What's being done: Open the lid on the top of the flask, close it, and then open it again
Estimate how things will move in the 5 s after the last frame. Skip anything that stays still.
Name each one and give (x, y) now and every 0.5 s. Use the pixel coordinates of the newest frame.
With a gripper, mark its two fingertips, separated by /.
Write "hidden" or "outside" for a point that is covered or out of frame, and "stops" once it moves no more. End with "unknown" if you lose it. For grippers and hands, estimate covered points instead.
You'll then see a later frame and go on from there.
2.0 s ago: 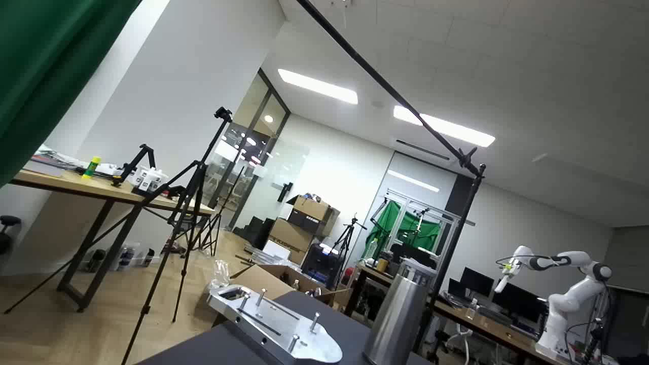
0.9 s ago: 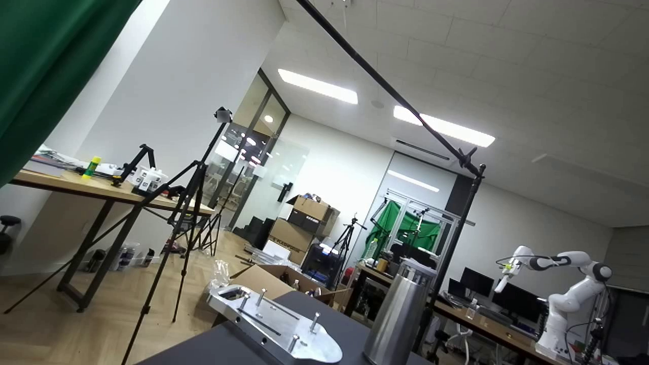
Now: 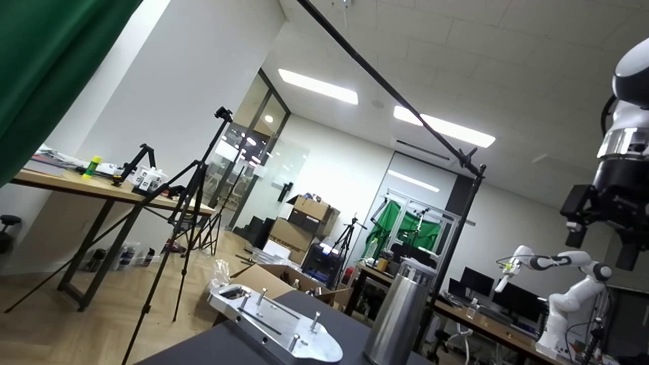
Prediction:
gripper: (621, 268)/(574, 248) (609, 271)/(564, 253) (549, 257)/(512, 241) (468, 247)/(439, 235) (440, 255)/(414, 245) (429, 255)/(417, 251) (427, 257)/(427, 256) (419, 259)/(419, 259) stops

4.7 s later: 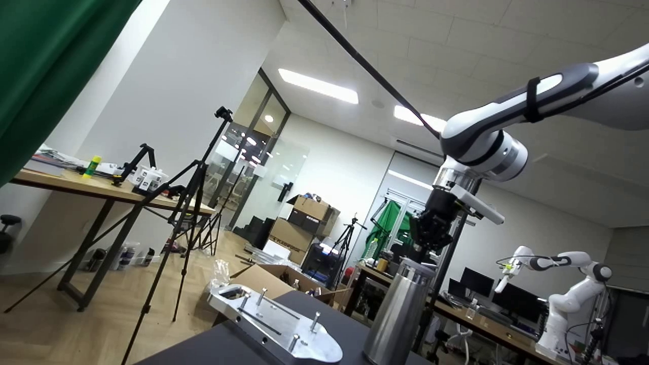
gripper: (415, 262)/(415, 262) (415, 261)/(415, 261) (427, 261)/(426, 261) (436, 264)/(436, 263) (436, 269)/(436, 269) (436, 269)/(436, 269) (436, 271)/(435, 271) (435, 268)/(435, 268) (429, 255)/(429, 255) (414, 253)/(414, 253) (409, 253)/(408, 253)

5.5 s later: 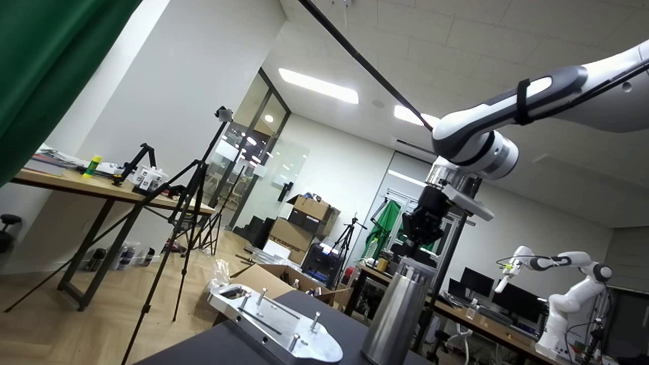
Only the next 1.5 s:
gripper: (408, 256)/(408, 256) (408, 259)/(408, 259) (411, 257)/(411, 257) (448, 245)/(436, 239)

